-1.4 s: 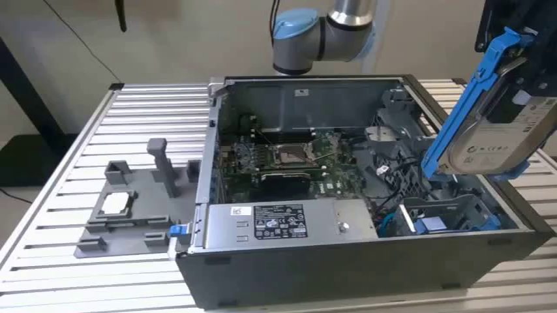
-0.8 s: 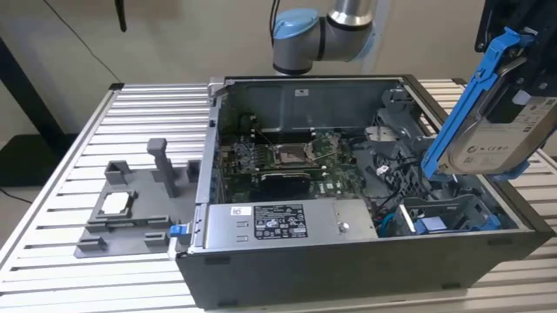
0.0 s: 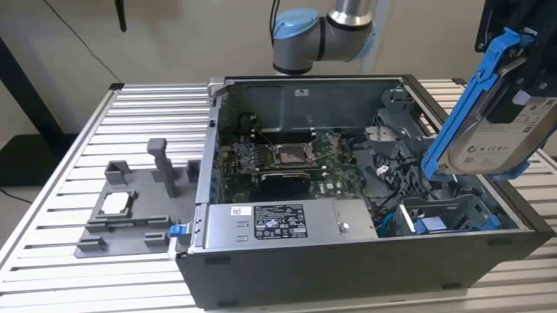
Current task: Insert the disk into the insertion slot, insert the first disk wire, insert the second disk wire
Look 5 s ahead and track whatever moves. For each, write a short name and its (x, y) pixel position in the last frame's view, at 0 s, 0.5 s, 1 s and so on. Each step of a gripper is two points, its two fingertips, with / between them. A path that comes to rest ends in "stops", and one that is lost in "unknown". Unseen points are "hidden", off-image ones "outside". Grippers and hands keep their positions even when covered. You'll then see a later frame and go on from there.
hard disk in blue caddy: (507, 115) (502, 121) (497, 127) (493, 134) (488, 140) (484, 147) (480, 153) (479, 157) (477, 160) (476, 163) (474, 165)
gripper: (481, 107)/(495, 120) (479, 112)/(493, 126) (474, 120)/(488, 133) (470, 126)/(483, 140) (466, 133)/(479, 147) (463, 139)/(475, 154) (461, 145)/(473, 159) (461, 149)/(473, 163) (460, 152)/(472, 166) stops

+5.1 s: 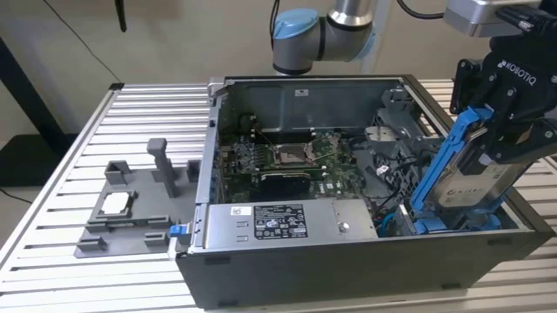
hard disk in blue caddy: (473, 165) (471, 168) (469, 170) (466, 173) (463, 177) (460, 181) (458, 185) (456, 187) (452, 193) (446, 203) (437, 219)
gripper: (457, 157)/(468, 171) (453, 161)/(464, 175) (451, 159)/(462, 174) (450, 161)/(460, 175) (448, 165)/(458, 179) (445, 170)/(454, 184) (442, 175)/(451, 189) (441, 176)/(450, 190) (441, 176)/(450, 190) (440, 173)/(452, 192) (439, 170)/(454, 193)

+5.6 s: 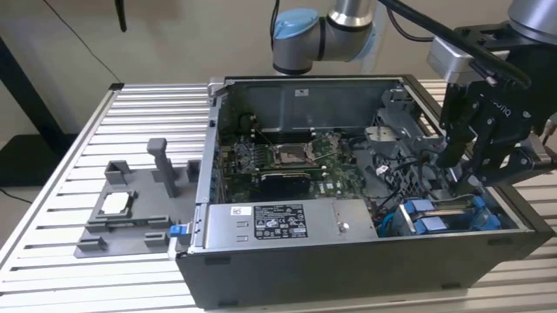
gripper: (444, 166)/(460, 189) (453, 163)/(470, 185) (458, 156)/(475, 177) (465, 153)/(483, 174) (467, 152)/(486, 172) (465, 154)/(486, 173) (462, 154)/(482, 173) (461, 155)/(482, 174) (461, 156)/(482, 174) (462, 158)/(478, 172) (467, 162)/(472, 167)

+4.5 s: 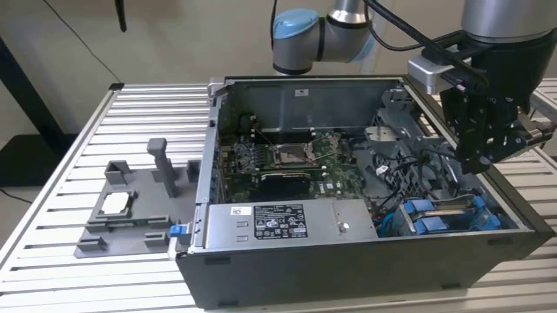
gripper: (462, 158)/(478, 172) (467, 162)/(472, 167) (467, 163)/(472, 167) (467, 163)/(472, 167) (467, 163)/(472, 167) (468, 163)/(473, 168) (469, 165)/(474, 169) (469, 167)/(474, 172) (470, 172)/(475, 177) (470, 177)/(475, 182) (469, 178)/(474, 183)

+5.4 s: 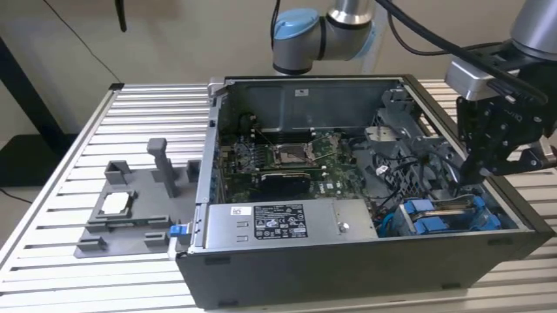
gripper: (467, 176)/(472, 181) (468, 177)/(472, 182) (465, 181)/(470, 186) (463, 185)/(468, 190) (463, 189)/(467, 194) (461, 191)/(466, 196) stops

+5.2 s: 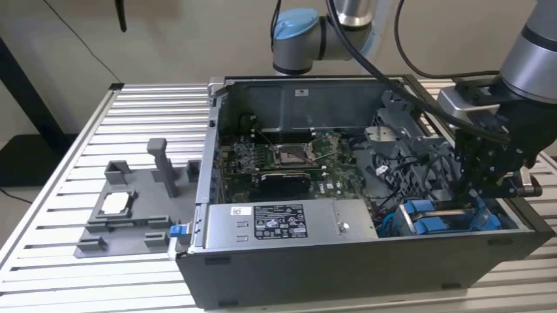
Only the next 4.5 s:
gripper: (460, 195)/(463, 200) (459, 196)/(463, 202) (458, 198)/(461, 204) (457, 198)/(461, 204) (459, 193)/(465, 203) (466, 183)/(472, 193) (469, 179)/(476, 189) stops

